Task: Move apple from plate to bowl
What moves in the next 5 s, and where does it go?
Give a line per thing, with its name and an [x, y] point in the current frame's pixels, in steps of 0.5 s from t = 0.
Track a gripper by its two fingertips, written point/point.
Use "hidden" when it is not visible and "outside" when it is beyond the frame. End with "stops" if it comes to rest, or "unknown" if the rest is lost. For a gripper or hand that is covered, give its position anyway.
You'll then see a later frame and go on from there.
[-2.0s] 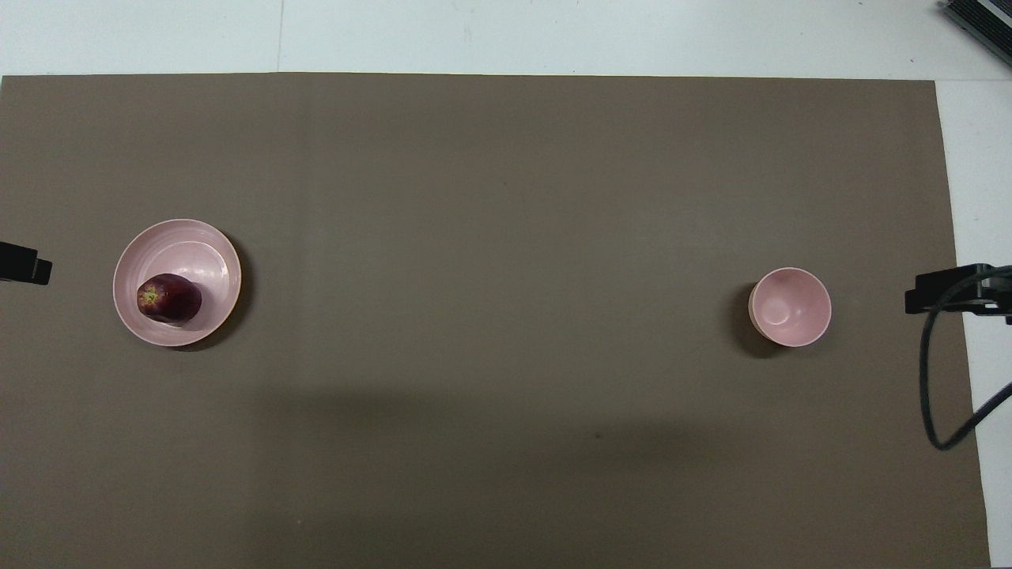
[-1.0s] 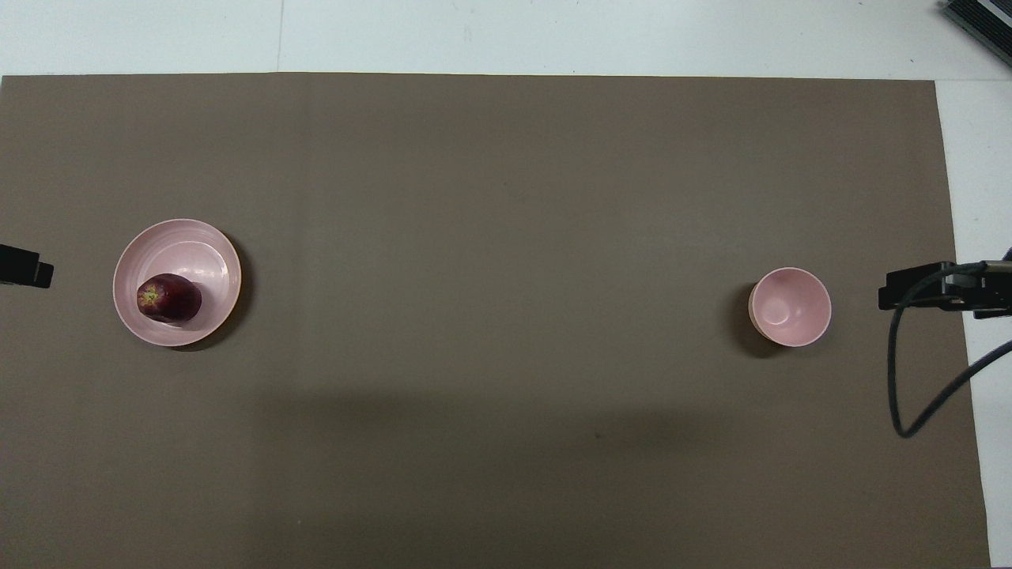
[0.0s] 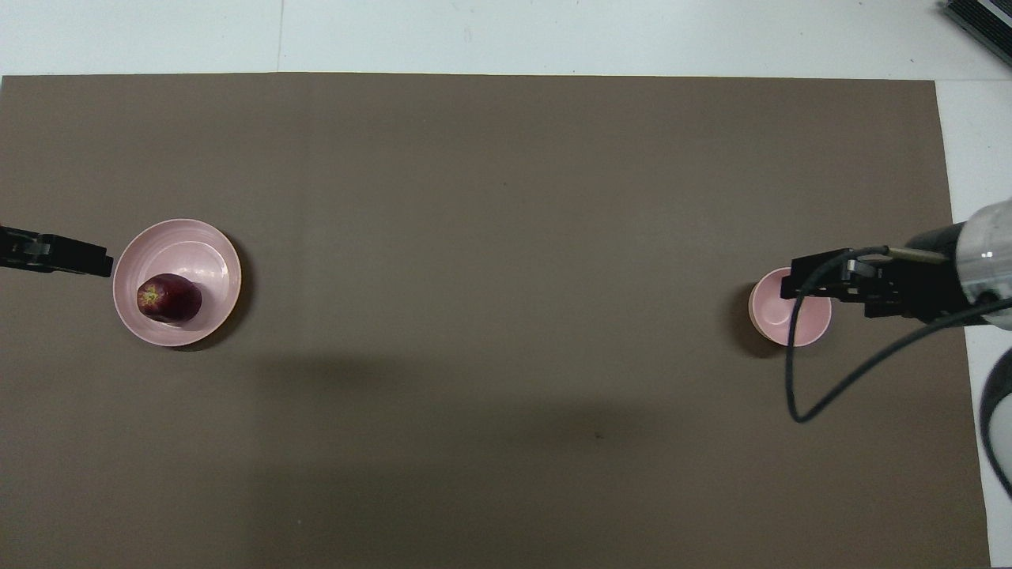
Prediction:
dark red apple: [169, 297] [169, 297] [169, 297] [169, 297] [169, 297] [169, 296] [222, 262] [340, 244] [402, 252] [420, 257] [418, 254]
robot's left gripper: [99, 267]/[15, 259] [157, 273]/[87, 262] [177, 280]/[117, 270] [198, 296]/[142, 288] [192, 297]/[152, 291] [188, 272]/[147, 266] [253, 239]/[213, 234] [386, 222]/[343, 223] [435, 245]/[392, 245] [442, 242]/[401, 248] [434, 233]/[396, 242]
robot's right gripper: [878, 307]/[797, 291] [696, 307]/[639, 259] [618, 295]/[584, 227] [573, 282]/[555, 205] [541, 274]/[534, 197] [488, 271]/[493, 195] [451, 269]/[465, 195] [412, 291]/[428, 220] stops

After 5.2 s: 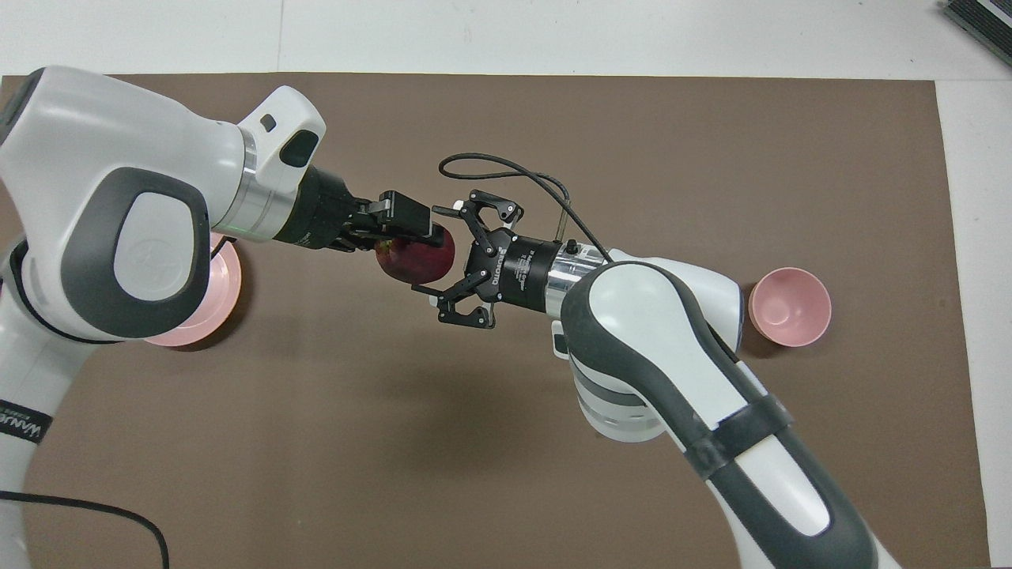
dark red apple: [416, 253] [419, 254] [419, 254] [417, 251] [417, 251] [427, 248] [461, 241] [520, 233] [599, 248] [708, 298] [806, 341]
robot's left gripper: [435, 234]/[397, 243] [438, 236]/[400, 244] [437, 234]/[399, 242] [437, 232]/[398, 239] [440, 233]/[399, 241] [456, 237]/[399, 243] [442, 221]/[382, 229] [346, 206]/[278, 206] [249, 192]/[177, 184] [208, 198]/[136, 195] [117, 202]/[30, 195]
robot's right gripper: [415, 285]/[433, 214] [415, 285]/[433, 214] [412, 283]/[430, 213] [408, 276]/[421, 222] [409, 275]/[421, 224] [423, 265]/[437, 214] [432, 271]/[443, 222] [499, 259]/[503, 212] [589, 247]/[581, 206] [769, 317]/[739, 291] [843, 327]/[806, 309]

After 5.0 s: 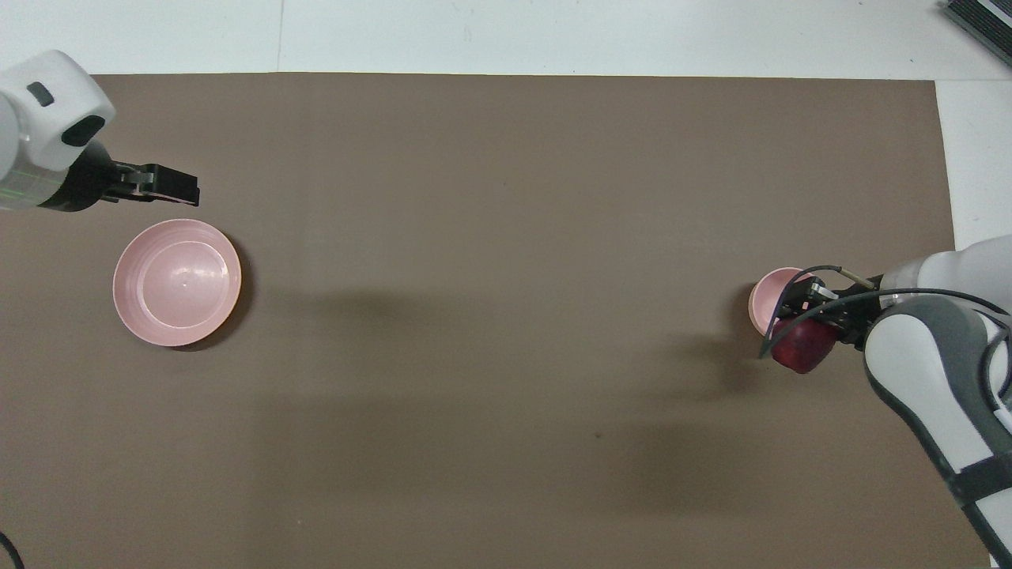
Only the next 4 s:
dark red apple: [805, 343] [816, 312] [804, 311] [788, 304] stops
robot's left gripper: [122, 200]/[36, 194] [63, 229]/outside [73, 242]/outside [71, 243]/outside [62, 248]/outside stops
robot's right gripper: [844, 329]/[806, 311] [835, 299]/[798, 283] [833, 297]/[792, 279] [848, 290]/[792, 267] [968, 301]/[879, 281] outside/[955, 296] outside/[945, 299] stops

